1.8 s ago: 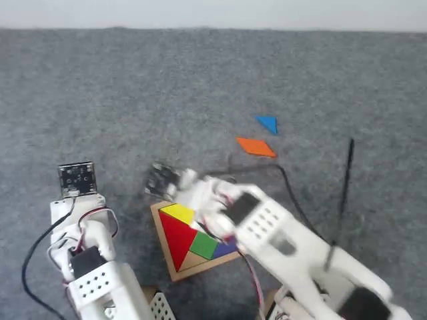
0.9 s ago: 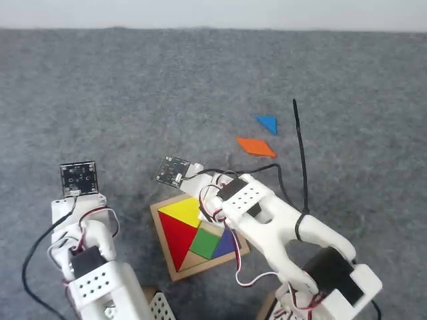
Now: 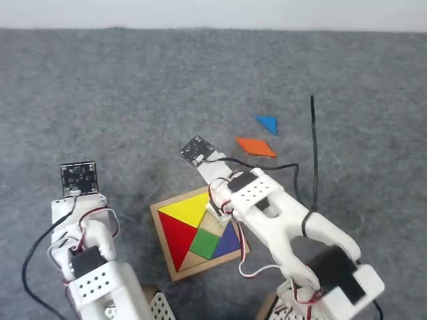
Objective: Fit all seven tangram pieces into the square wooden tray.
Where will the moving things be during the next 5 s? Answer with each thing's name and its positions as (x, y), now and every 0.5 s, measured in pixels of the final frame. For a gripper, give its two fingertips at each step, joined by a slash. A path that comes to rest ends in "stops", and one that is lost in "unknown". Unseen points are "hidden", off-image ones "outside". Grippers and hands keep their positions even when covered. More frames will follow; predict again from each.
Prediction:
small blue triangle piece: (269, 123) (269, 123) (269, 123) (269, 123) (269, 123) (269, 123) (268, 124) (267, 124) (259, 128) (258, 128) hidden
right gripper: (220, 201)/(226, 194) (222, 198)/(230, 191) (226, 192)/(235, 188) (231, 178)/(240, 174) (253, 146)/(263, 138) (261, 136)/(272, 127) (266, 130)/(278, 120) (264, 130)/(276, 120) (267, 127)/(277, 117) (274, 139)/(281, 126) (263, 154)/(267, 137)

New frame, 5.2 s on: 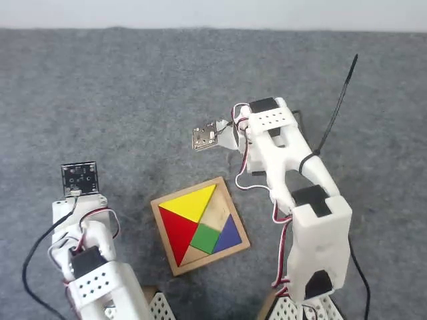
orange parallelogram piece: hidden (252, 144) (254, 143) (253, 138) (244, 150) (232, 173) (227, 207) (219, 210) stops
right gripper: (256, 161)/(259, 141) (252, 152)/(256, 134) (254, 151)/(258, 135) (252, 145)/(258, 131) (240, 153)/(251, 143) (222, 169)/(241, 165) (216, 204)/(235, 199) (209, 207)/(227, 201) (211, 207)/(228, 200) (212, 205)/(228, 199) (210, 207)/(225, 198)

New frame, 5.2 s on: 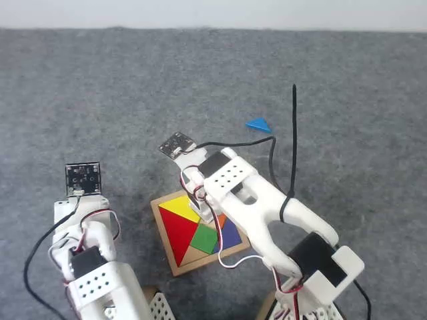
small blue triangle piece: (259, 125) (259, 125) hidden (259, 125) (259, 125) (265, 127) (269, 129) hidden (270, 135) (272, 142) (274, 147)
left gripper: (90, 214)/(98, 214) (90, 214)/(98, 214) (90, 214)/(98, 214) (90, 214)/(98, 214) (91, 214)/(99, 214) (92, 214)/(100, 214) (95, 215)/(103, 215) (102, 216)/(110, 217) (109, 216)/(117, 217) stops
right gripper: (209, 208)/(223, 197) (212, 204)/(226, 193) (234, 165)/(248, 155) (248, 129)/(263, 121) (250, 120)/(267, 116) (254, 129)/(270, 120) (259, 135)/(272, 123) (261, 147)/(275, 135) (264, 133)/(278, 124) (267, 140)/(281, 130) (269, 146)/(283, 134)

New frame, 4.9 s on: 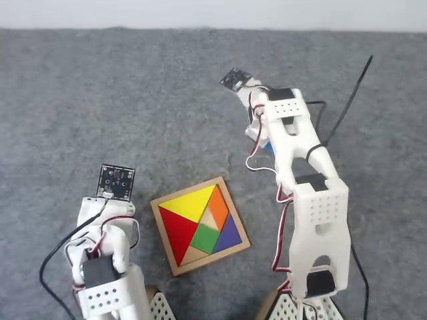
small blue triangle piece: (274, 147) (274, 149) (274, 151) (276, 153) (278, 155) (281, 157) (281, 157) (282, 158) hidden hidden hidden
right gripper: (269, 145)/(283, 134) (268, 146)/(283, 135) (268, 148)/(283, 136) (268, 151)/(284, 139) (269, 156)/(285, 143) (270, 159)/(286, 146) (271, 161)/(287, 147) (272, 163)/(287, 148) (274, 168)/(287, 152) (276, 168)/(288, 151) (276, 165)/(288, 150)

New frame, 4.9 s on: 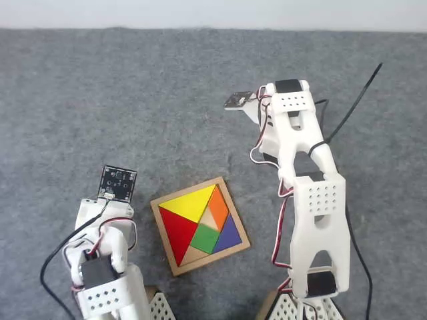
right gripper: (277, 166)/(289, 150) (273, 162)/(286, 148) (272, 162)/(286, 149) (272, 161)/(287, 151) (269, 173)/(284, 161) (269, 177)/(284, 164) (271, 171)/(286, 159) (271, 167)/(287, 156) (270, 163)/(286, 155) (268, 162)/(282, 156) (255, 181)/(273, 166)

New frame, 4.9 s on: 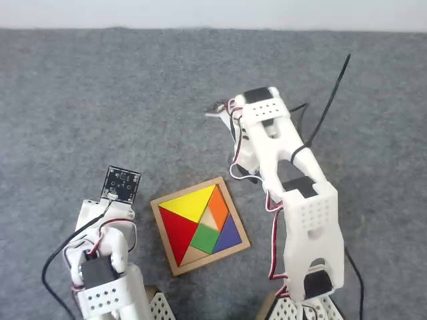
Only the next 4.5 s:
small blue triangle piece: hidden hidden hidden (270, 168) (271, 168) (272, 170) hidden (256, 138) hidden hidden
right gripper: (254, 181)/(272, 167) (256, 178)/(274, 165) (258, 174)/(276, 163) (259, 171)/(277, 161) (260, 171)/(278, 161) (263, 168)/(278, 157) (265, 147)/(280, 136) (241, 154)/(259, 141) (224, 184)/(239, 172) (207, 214)/(219, 204)

